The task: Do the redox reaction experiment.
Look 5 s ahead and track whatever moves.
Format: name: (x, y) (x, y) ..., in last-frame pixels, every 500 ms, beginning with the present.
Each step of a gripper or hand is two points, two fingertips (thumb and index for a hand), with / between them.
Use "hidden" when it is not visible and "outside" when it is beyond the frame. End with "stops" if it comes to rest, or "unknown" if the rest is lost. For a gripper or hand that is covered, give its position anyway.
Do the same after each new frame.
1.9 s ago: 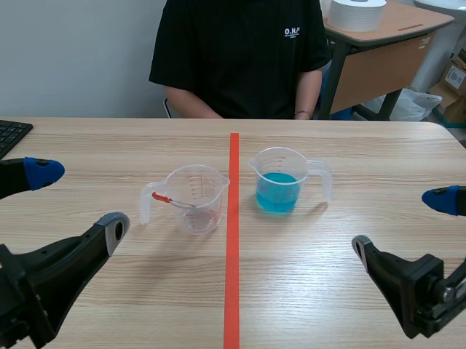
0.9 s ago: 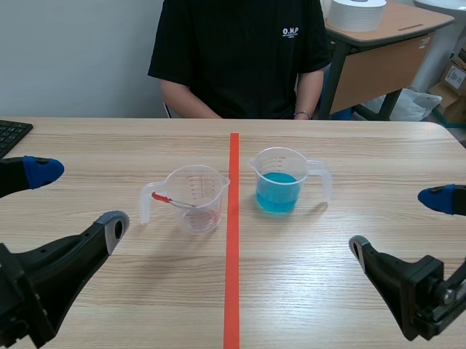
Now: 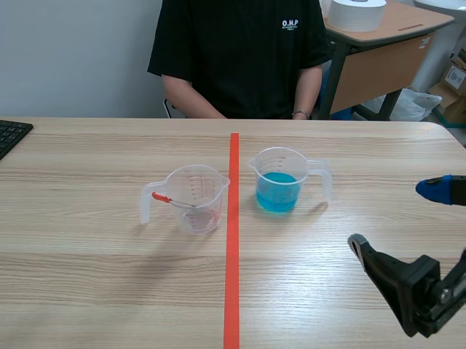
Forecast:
metal strip with red clip: (182, 204) (182, 204) (182, 204) (182, 204) (182, 204) (182, 204) (182, 204) (186, 197) (194, 187) (198, 169) (211, 130)
robot's right gripper: (357, 237)/(419, 189) (322, 222)/(374, 160) (242, 219)/(281, 148) (191, 229)/(217, 154) (154, 228)/(179, 150) (148, 218)/(173, 139) (147, 213)/(171, 143) (157, 185)/(163, 167) (189, 152)/(190, 150) (195, 132)/(196, 130) (201, 70)/(202, 68)

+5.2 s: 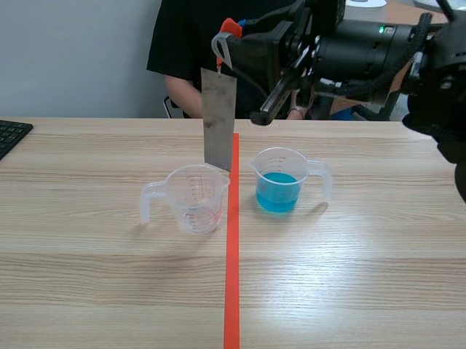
metal strip with red clip: (220, 110) (283, 90) (295, 89) stops
robot's left gripper: outside outside outside outside outside (54, 232)/(54, 232) (167, 172)/(167, 172) (212, 159)/(212, 159) (252, 140)/(252, 140) (267, 134)/(267, 134) (265, 133)/(265, 133)
robot's right gripper: (220, 39)/(222, 38) (291, 14)/(292, 13) (306, 14)/(308, 13) stops

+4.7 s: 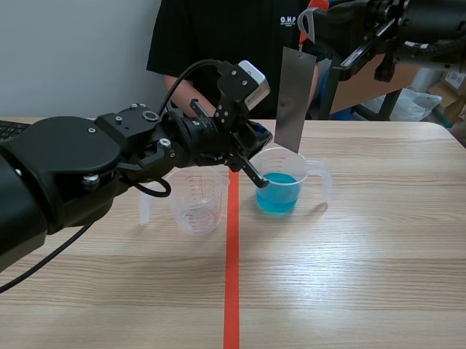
metal strip with red clip: (296, 92) (296, 92) (296, 92) (296, 92) (295, 94) (288, 97) (283, 107) (285, 116) (287, 140) (289, 149) (291, 153)
robot's left gripper: (266, 134)/(266, 134) (265, 133)/(265, 133) (245, 140)/(245, 140) (166, 138)/(166, 138) (24, 234)/(24, 234) outside outside stops
robot's right gripper: (305, 15)/(307, 14) (305, 15)/(307, 14) (305, 15)/(307, 14) (306, 17)/(307, 16) (305, 19)/(307, 18) (294, 25)/(296, 24) (287, 38)/(288, 37) (293, 51)/(294, 50) (296, 87)/(297, 86) (296, 104)/(297, 104) (301, 104)/(302, 103)

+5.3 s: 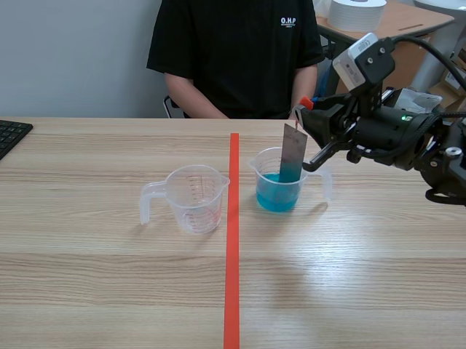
metal strip with red clip: (293, 155) (292, 157) (291, 158) (292, 155) (294, 150) (296, 145) (300, 123) (305, 90) (302, 77) stops
robot's left gripper: outside outside outside outside outside outside outside outside outside outside (38, 235)/(38, 235)
robot's right gripper: (297, 108)/(298, 108) (298, 112)/(300, 111) (298, 112)/(300, 111) (298, 112)/(300, 111) (296, 114)/(297, 113) (300, 106)/(302, 105) (305, 57)/(306, 56) (314, 17)/(316, 16) outside stops

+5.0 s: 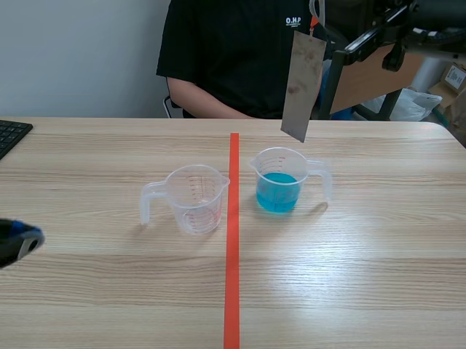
robot's left gripper: (38, 235)/(38, 235) (163, 177)/(163, 177) (221, 161)/(221, 161) (255, 148)/(255, 148) (273, 142)/(273, 142) (264, 140)/(264, 140) (272, 135)/(272, 135) (275, 137)/(275, 137) (276, 134)/(276, 134) (255, 147)/(255, 147) (160, 183)/(160, 183)
robot's right gripper: outside (318, 7)/(319, 6) stops

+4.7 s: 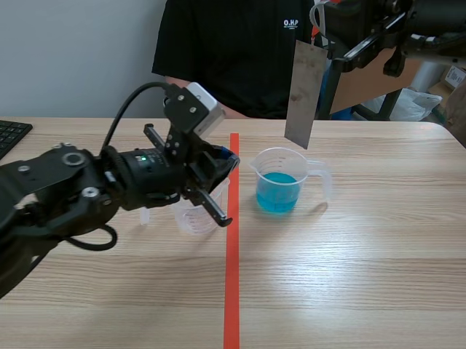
metal strip with red clip: (307, 87) (307, 87) (293, 98) (288, 121) (281, 144) (275, 158) (275, 158) (275, 158) (276, 158) (280, 145) (287, 121)
hand on the left: outside outside outside outside outside outside outside (282, 65)/(293, 67) (267, 28)/(279, 22) (273, 71)/(284, 72) outside
hand on the right: outside outside outside outside outside outside (296, 27)/(313, 20) (285, 23)/(294, 17) (280, 10)/(288, 4) outside outside
robot's left gripper: (234, 158)/(234, 158) (96, 236)/(96, 236) outside outside outside stops
robot's right gripper: (318, 8)/(319, 7) (318, 8)/(319, 7) (298, 26)/(300, 25) (294, 57)/(295, 56) (278, 101)/(279, 100) (273, 115)/(275, 114) (274, 113)/(275, 112) (274, 113)/(275, 112) (274, 114)/(275, 113) (283, 90)/(284, 89) (294, 57)/(295, 56)

